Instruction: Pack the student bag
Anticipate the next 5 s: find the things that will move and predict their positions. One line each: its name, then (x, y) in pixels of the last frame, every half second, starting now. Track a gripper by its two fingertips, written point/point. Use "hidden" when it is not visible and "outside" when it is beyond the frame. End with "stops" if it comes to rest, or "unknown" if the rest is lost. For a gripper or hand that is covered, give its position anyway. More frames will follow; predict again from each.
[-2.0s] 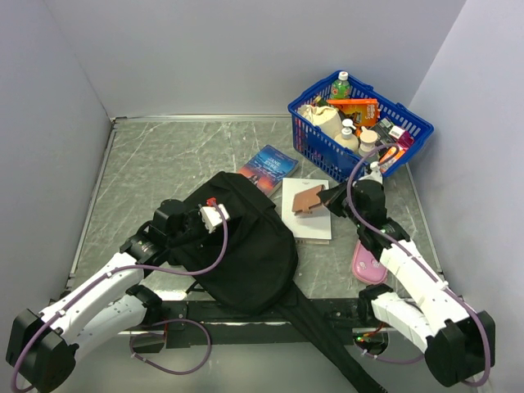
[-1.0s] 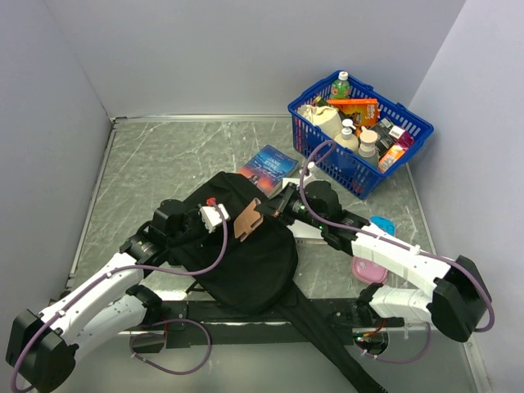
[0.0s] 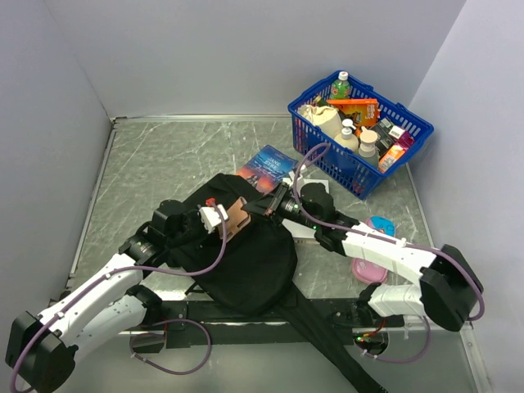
brown leather wallet: (234, 219) (238, 235) (240, 245) (235, 239) (231, 234) (217, 239) (222, 237) stops
robot's left gripper: (218, 225)/(219, 226) (214, 232)/(214, 233) (219, 226)/(219, 227) (220, 226)/(221, 227) (221, 226)/(222, 227) (224, 221)/(225, 223) (222, 223)/(223, 224) (219, 232)/(221, 239) (214, 226)/(219, 237) (214, 230)/(216, 234) (215, 222)/(215, 222)
robot's right gripper: (242, 208)/(242, 208) (244, 222)/(244, 222) (256, 246)/(256, 246) (251, 225)/(251, 225) (244, 230)/(244, 230) (219, 227)/(219, 227) (230, 240)/(242, 245) (239, 236)/(250, 240) (235, 237)/(244, 240) (233, 239)/(242, 242) (235, 241)/(237, 242)

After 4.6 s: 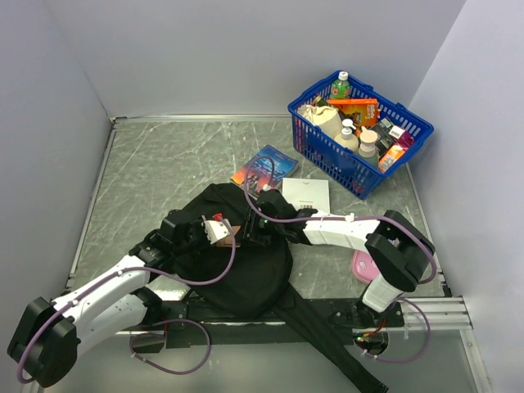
robot's left gripper: (213, 232)/(213, 232) (217, 219)/(217, 219) (219, 223)/(219, 223) (219, 224)/(219, 224) (210, 212)/(224, 231) (165, 194)/(190, 208) (150, 191)/(179, 200) (151, 192)/(180, 200) (150, 193)/(178, 200) (137, 188)/(168, 188) (137, 188)/(168, 189)
robot's right gripper: (233, 240)/(241, 243) (232, 238)/(232, 239) (214, 228)/(214, 228) (216, 231)/(222, 233) (222, 227)/(228, 226) (215, 241)/(227, 233) (194, 249)/(206, 238) (184, 254)/(196, 243) (187, 249)/(194, 242) (192, 255)/(201, 246) (194, 250)/(195, 248)

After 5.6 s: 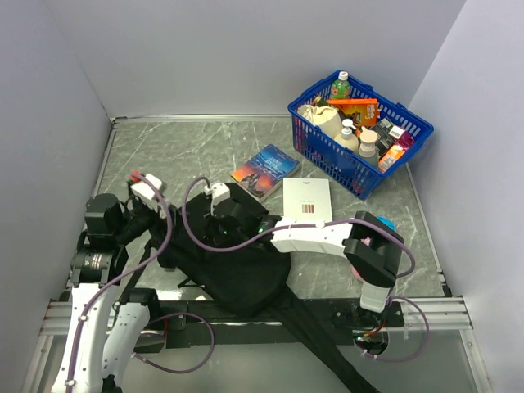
robot's left gripper: (164, 198)/(188, 214) (183, 218)/(197, 244) (201, 222)/(210, 248) (203, 236)/(204, 241) (203, 243)/(203, 243) (199, 256)/(199, 256) (199, 252)/(199, 252) (206, 242)/(206, 242) (212, 233)/(212, 233) (214, 222)/(214, 222) (215, 222)/(215, 222)
robot's right gripper: (208, 228)/(208, 228) (210, 220)/(210, 220) (210, 220)/(210, 220) (209, 220)/(209, 220) (212, 220)/(212, 220) (230, 209)/(230, 209) (244, 201)/(244, 201) (252, 191)/(268, 191) (230, 256)/(240, 246) (209, 269)/(217, 253) (196, 268)/(203, 252)

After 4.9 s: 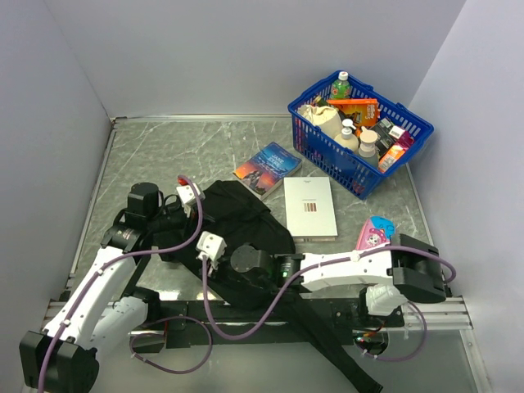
robot's left gripper: (214, 222)/(214, 222) (215, 223)/(215, 223) (214, 224)/(214, 224) (206, 214)/(214, 237) (211, 243)/(206, 270) (217, 271)/(214, 279) (219, 266)/(219, 267) (215, 267)/(214, 269) (220, 246)/(212, 276) (248, 281)/(243, 291) (258, 279)/(253, 293)
robot's right gripper: (200, 269)/(207, 253) (199, 261)/(202, 253) (205, 256)/(205, 256) (216, 263)/(216, 263) (223, 268)/(223, 268) (222, 266)/(222, 266) (238, 269)/(238, 269) (270, 270)/(270, 270) (273, 269)/(273, 269) (256, 270)/(256, 270) (256, 271)/(256, 271)

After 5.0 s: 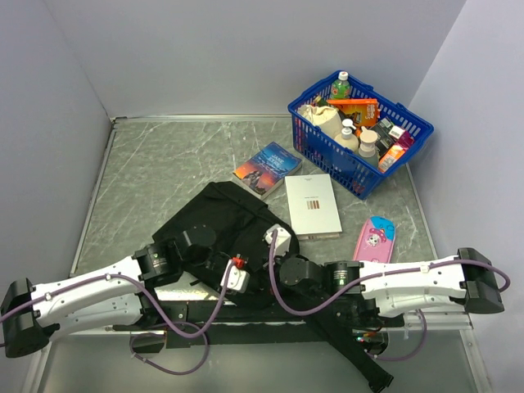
robot's left gripper: (258, 279)/(254, 292) (255, 280)/(249, 302) (252, 295)/(252, 295) (249, 292)/(249, 292) (241, 295)/(241, 295) (260, 268)/(254, 301) (269, 273)/(273, 296) (269, 275)/(273, 283) (278, 285)/(278, 285) stops
robot's right gripper: (255, 272)/(255, 272) (261, 272)/(261, 272) (262, 271)/(262, 271) (276, 251)/(276, 251) (279, 227)/(279, 227) (271, 246)/(271, 246) (280, 242)/(280, 242) (282, 245)/(282, 245) (288, 232)/(288, 232) (273, 210)/(273, 210) (260, 199)/(262, 199)

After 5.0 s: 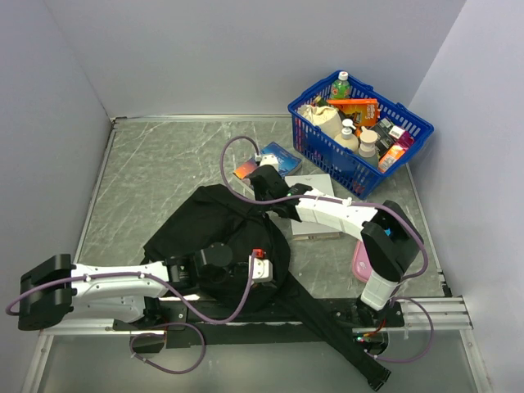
robot's left gripper: (276, 287)/(276, 287) (269, 251)/(273, 268) (262, 257)/(265, 270) (266, 260)/(269, 272) (270, 263)/(272, 277) (268, 264)/(269, 277) (254, 243)/(262, 266) (254, 244)/(264, 273) (254, 254)/(254, 254) (259, 207)/(259, 207) (250, 233)/(250, 233)
robot's right gripper: (261, 200)/(261, 200) (271, 203)/(286, 203) (276, 252)/(288, 250) (288, 267)/(292, 267) (288, 275)/(289, 274) (274, 265)/(280, 264) (257, 256)/(263, 254) (250, 249)/(253, 248) (259, 244)/(263, 243) (299, 215)/(314, 218) (338, 207)/(351, 215)

